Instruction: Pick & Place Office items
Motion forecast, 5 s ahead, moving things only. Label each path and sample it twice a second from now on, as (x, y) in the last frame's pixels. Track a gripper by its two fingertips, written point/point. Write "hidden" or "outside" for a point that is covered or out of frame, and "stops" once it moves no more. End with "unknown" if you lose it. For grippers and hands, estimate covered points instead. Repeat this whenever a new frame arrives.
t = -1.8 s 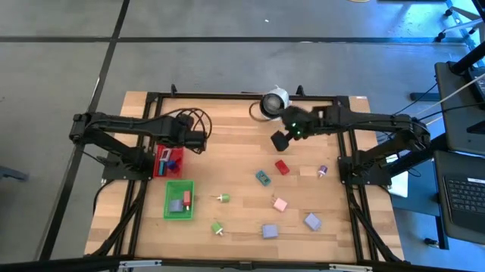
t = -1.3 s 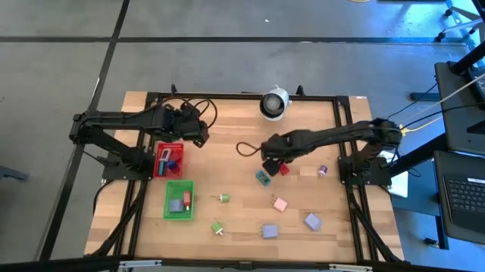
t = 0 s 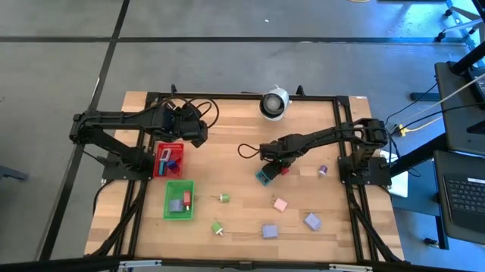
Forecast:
red eraser: (282, 167) (273, 140) (265, 113) (261, 119) (259, 123) (254, 126) (254, 127) (255, 128) (253, 126) hidden hidden
robot's left gripper: (187, 115)/(196, 123) (188, 114)/(196, 122) (206, 115)/(211, 122) (241, 119)/(245, 131) (249, 114)/(253, 131) (256, 123)/(259, 141) (258, 128)/(259, 140) (258, 130)/(259, 140) (258, 128)/(259, 138) (220, 130)/(224, 137) (170, 145)/(176, 151)
robot's right gripper: (277, 168)/(282, 164) (265, 130)/(271, 127) (261, 107)/(263, 102) (259, 119)/(259, 112) (258, 125)/(257, 115) (252, 129)/(251, 119) (252, 130)/(251, 119) (252, 130)/(251, 119) (254, 131)/(254, 115) (272, 131)/(275, 116) (274, 131)/(283, 118)

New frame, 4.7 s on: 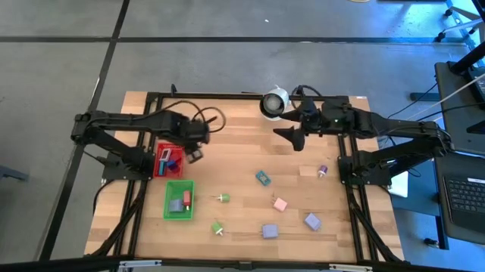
teal eraser: (263, 178) (263, 178) (263, 178) (263, 178) (263, 178) hidden hidden (250, 197) stops
robot's left gripper: (190, 137)/(194, 144) (164, 149)/(170, 154) (166, 149)/(173, 154) (170, 150)/(178, 156) (182, 131)/(189, 136) (184, 128)/(192, 134) (185, 128)/(192, 134) (182, 121)/(190, 127) (182, 120)/(190, 126) (187, 128)/(195, 134) (197, 136)/(205, 141)
robot's right gripper: (273, 131)/(279, 117) (275, 131)/(286, 121) (279, 140)/(295, 138) (293, 161)/(310, 158) (265, 170)/(277, 161) (257, 176)/(266, 163) (258, 177)/(266, 165) (260, 174)/(264, 169) (261, 170)/(263, 168) (260, 180)/(263, 170) (268, 192)/(263, 181)

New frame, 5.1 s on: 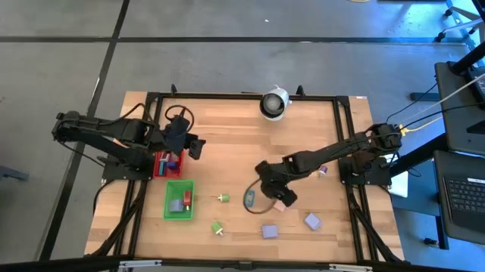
teal eraser: (249, 198) (249, 198) (249, 199) (251, 197) (252, 195) (251, 185) (245, 147) (243, 126) (243, 126) (247, 138) (251, 147)
robot's left gripper: (198, 137)/(206, 141) (207, 148)/(214, 153) (211, 157)/(218, 162) (211, 159)/(218, 163) (211, 159)/(218, 163) (211, 159)/(218, 163) (211, 150)/(218, 154) (210, 125)/(218, 133) (230, 124)/(235, 135) (238, 123)/(238, 137) (245, 133)/(242, 147)
robot's right gripper: (270, 196)/(262, 187) (256, 201)/(247, 192) (251, 207)/(242, 199) (257, 205)/(248, 197) (257, 198)/(250, 190) (256, 194)/(254, 188) (245, 152)/(246, 145) (240, 129)/(242, 120) (241, 125)/(243, 119) (248, 148)/(248, 144) (249, 149)/(249, 146)

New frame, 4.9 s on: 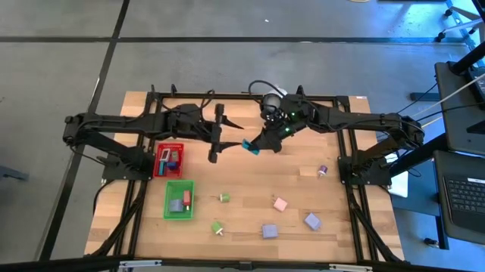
teal eraser: (251, 147) (252, 149) (250, 151) (250, 154) (251, 154) (249, 149) (236, 143) hidden hidden hidden (173, 153)
robot's left gripper: (244, 130)/(242, 144) (243, 133)/(241, 147) (246, 141)/(243, 155) (251, 148)/(248, 159) (250, 151)/(249, 156) (250, 148)/(249, 152) (238, 141)/(238, 145) (177, 147)/(179, 149) (166, 147)/(169, 149) (165, 146)/(170, 150) (181, 140)/(188, 144)
robot's right gripper: (248, 148)/(249, 145) (250, 152)/(250, 149) (249, 154)/(249, 152) (248, 154)/(248, 152) (249, 156)/(249, 153) (253, 150)/(251, 145) (261, 136)/(259, 131) (259, 132)/(258, 125) (258, 131)/(257, 123) (261, 136)/(261, 130) (277, 147)/(281, 136)

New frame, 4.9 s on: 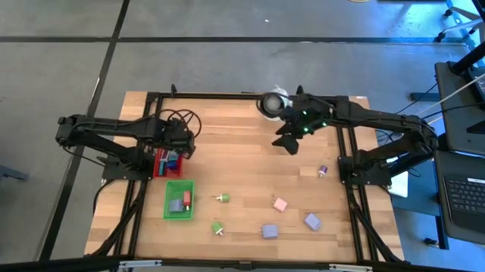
green pencil sharpener: (224, 198) (224, 198) hidden hidden hidden hidden (261, 184) (268, 172) (260, 179) hidden hidden
robot's left gripper: (174, 140)/(181, 144) (223, 165)/(226, 173) (230, 195)/(231, 207) (227, 191)/(227, 203) (224, 196)/(224, 205) (234, 199)/(234, 205) (262, 180)/(263, 188) (268, 167)/(269, 176) (269, 174)/(271, 183) (198, 182)/(201, 189) (170, 190)/(172, 197)
robot's right gripper: (272, 144)/(276, 134) (283, 162)/(286, 149) (284, 169)/(287, 155) (284, 170)/(287, 156) (284, 169)/(287, 155) (283, 165)/(287, 151) (282, 156)/(286, 142) stops

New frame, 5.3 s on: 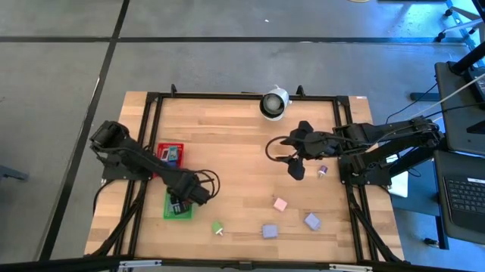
pink pencil sharpener: (280, 204) (280, 204) (280, 204) (280, 204) (280, 204) hidden hidden hidden (273, 155) (267, 146) (264, 155)
robot's left gripper: (173, 189)/(174, 196) (173, 186)/(176, 194) (166, 188)/(169, 197) (181, 175)/(182, 184) (195, 171)/(199, 180) (195, 172)/(200, 180) (196, 170)/(200, 179) (199, 163)/(203, 172) (206, 156)/(212, 164) (239, 148)/(247, 159) (258, 151)/(264, 166)
robot's right gripper: (277, 158)/(281, 144) (274, 158)/(278, 143) (273, 158)/(277, 144) (273, 179)/(280, 168) (276, 200)/(283, 188) (277, 207)/(284, 196) (277, 207)/(283, 198) (270, 200)/(275, 192) (258, 156)/(264, 148) (257, 149)/(261, 139) (261, 165)/(259, 151)

